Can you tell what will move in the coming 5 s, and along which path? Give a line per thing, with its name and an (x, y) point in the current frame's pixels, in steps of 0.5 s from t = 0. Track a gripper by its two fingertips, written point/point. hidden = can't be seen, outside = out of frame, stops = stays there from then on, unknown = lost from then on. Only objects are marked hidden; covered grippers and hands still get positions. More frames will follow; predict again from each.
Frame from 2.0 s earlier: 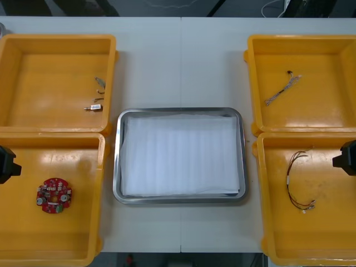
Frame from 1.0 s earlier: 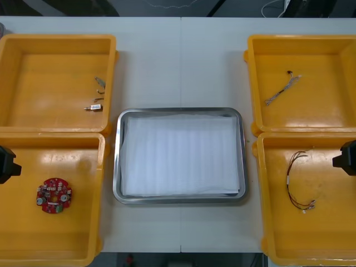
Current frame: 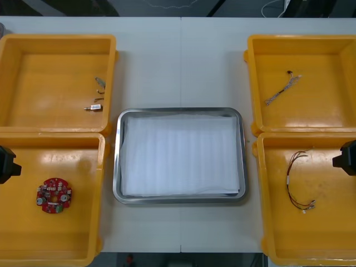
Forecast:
robot's left gripper: (17, 172)/outside (17, 172)/outside (18, 173)/outside (20, 174)/outside (29, 184)/(7, 185) (38, 193)/(19, 195) (44, 199)/(25, 200) (48, 201)/(30, 203) (50, 203)/(32, 203) (47, 204)/(38, 203) (43, 207)/(38, 206)
robot's right gripper: (334, 163)/(355, 166) (334, 163)/(355, 166) (334, 163)/outside (333, 165)/(355, 167) (331, 166)/(354, 169) (311, 179)/(332, 183) (290, 172)/(309, 177) (282, 172)/(300, 177) (276, 180)/(293, 185) (275, 183)/(293, 187) (285, 186)/(286, 186)

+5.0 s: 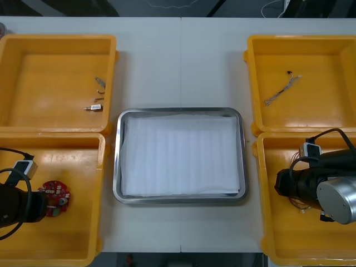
round red circuit board: (53, 199) (44, 189) (70, 167) (114, 160) (146, 166) (147, 172) stops
multicoloured wire harness: (298, 182) (303, 185) (325, 182) (337, 175) (338, 166) (337, 165) (336, 165) (325, 159) (289, 159) (247, 161) (215, 164)
robot's left gripper: (43, 207)/(38, 206) (32, 197)/(25, 196) (51, 164)/(45, 162) (109, 159)/(104, 156) (134, 167)/(130, 164) (137, 174)/(133, 171) (143, 178)/(129, 168) (131, 166)/(115, 156) (112, 128)/(93, 123) (88, 105)/(69, 105) (71, 99)/(57, 91)
robot's right gripper: (285, 186)/(286, 186) (298, 190)/(299, 190) (326, 190)/(327, 190) (338, 174)/(339, 174) (334, 169)/(334, 169) (332, 168)/(333, 167) (332, 167)/(333, 167) (325, 164)/(325, 164) (282, 156)/(282, 156) (231, 150)/(231, 150) (211, 155)/(211, 155)

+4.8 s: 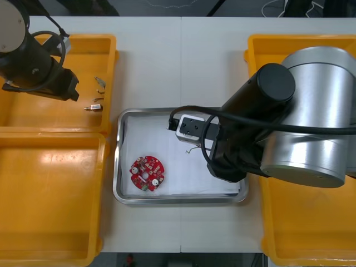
multicoloured wire harness: (222, 162) (204, 168) (202, 169) stops
small silver motor with lead: (95, 106) (95, 106) (95, 106) (95, 106) (95, 106) (95, 106) (95, 105) (92, 105) (84, 101) (87, 104) hidden
robot's left gripper: (76, 99)/(58, 96) (72, 97)/(59, 89) (83, 96)/(76, 83) (94, 109)/(87, 96) (102, 114)/(95, 102) (103, 115)/(96, 103) (101, 115)/(94, 102) (96, 109)/(94, 105) (83, 106)/(81, 102) (85, 109)/(82, 107) (115, 118)/(110, 117)
robot's right gripper: (217, 153)/(217, 153) (206, 162)/(206, 161) (209, 173)/(209, 173) (210, 183)/(212, 165) (211, 183)/(214, 164) (219, 155)/(225, 135) (226, 119)/(244, 107) (253, 92)/(274, 92) (279, 79)/(298, 87) (300, 76)/(318, 85) (303, 74)/(319, 85)

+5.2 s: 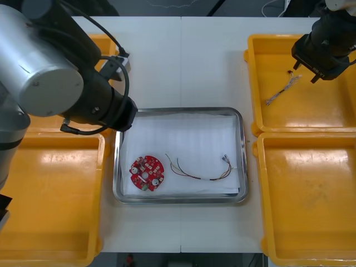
thin grey wire bundle: (284, 88) (284, 88) (284, 88) (284, 88) (284, 88) (284, 88) (295, 77) (292, 74) (279, 75) (266, 76) (227, 98)
robot's left gripper: (125, 122)/(120, 120) (133, 136)/(128, 135) (143, 136)/(139, 134) (147, 138)/(138, 134) (151, 138)/(135, 132) (131, 125)/(112, 123) (109, 89)/(89, 92) (80, 73)/(62, 81) (81, 66)/(66, 76) (87, 64)/(73, 74) (103, 70)/(90, 80)
robot's right gripper: (296, 71)/(310, 82) (282, 77)/(294, 89) (276, 86)/(287, 98) (273, 93)/(283, 106) (269, 93)/(279, 105) (274, 100)/(274, 100) (287, 97)/(287, 97) (292, 69)/(293, 69) (290, 76)/(290, 76) (274, 89)/(275, 89) (240, 107)/(240, 107)

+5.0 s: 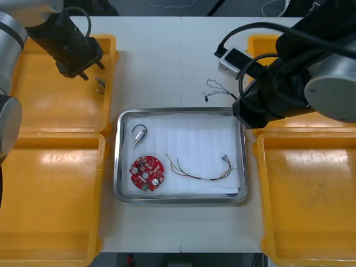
small silver motor with lead: (101, 85) (101, 85) (101, 85) (101, 85) (100, 86) (94, 80) (89, 68) (101, 59) (125, 92) (149, 125) (155, 137)
thin grey wire bundle: (229, 97) (202, 119) (204, 131) stops
robot's left gripper: (103, 70)/(89, 79) (106, 76)/(92, 85) (106, 80)/(93, 89) (108, 83)/(95, 91) (105, 86)/(101, 88) (105, 86)/(101, 89) (88, 66)/(83, 68) (113, 59)/(108, 61) (155, 105)/(150, 106) (162, 131)/(157, 131) (162, 137)/(156, 137)
robot's right gripper: (242, 107)/(243, 106) (213, 120)/(213, 119) (211, 131)/(211, 131) (214, 137)/(214, 130) (217, 145)/(218, 127) (231, 145)/(236, 128) (230, 116)/(243, 99) (274, 99)/(293, 87) (324, 122)/(347, 115) (346, 144)/outside (344, 158)/outside

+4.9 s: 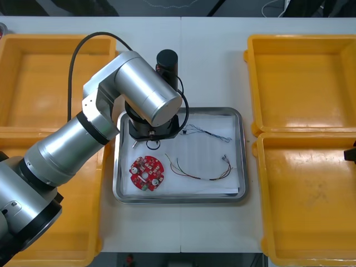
robot's left gripper: (161, 136)/(156, 137) (167, 135)/(150, 137) (148, 118)/(130, 123) (117, 95)/(98, 98) (79, 110)/(59, 113) (51, 141)/(30, 142) (32, 153)/(10, 155) (31, 160)/(9, 162) stops
robot's right gripper: (345, 156)/outside (336, 169)/outside (339, 171)/outside (314, 160)/(334, 157) (277, 153)/(293, 143) (250, 161)/(263, 146) (233, 180)/(243, 161) (193, 189)/(201, 169) (181, 200)/(183, 180) (183, 211)/(183, 191) (182, 207)/(183, 188)

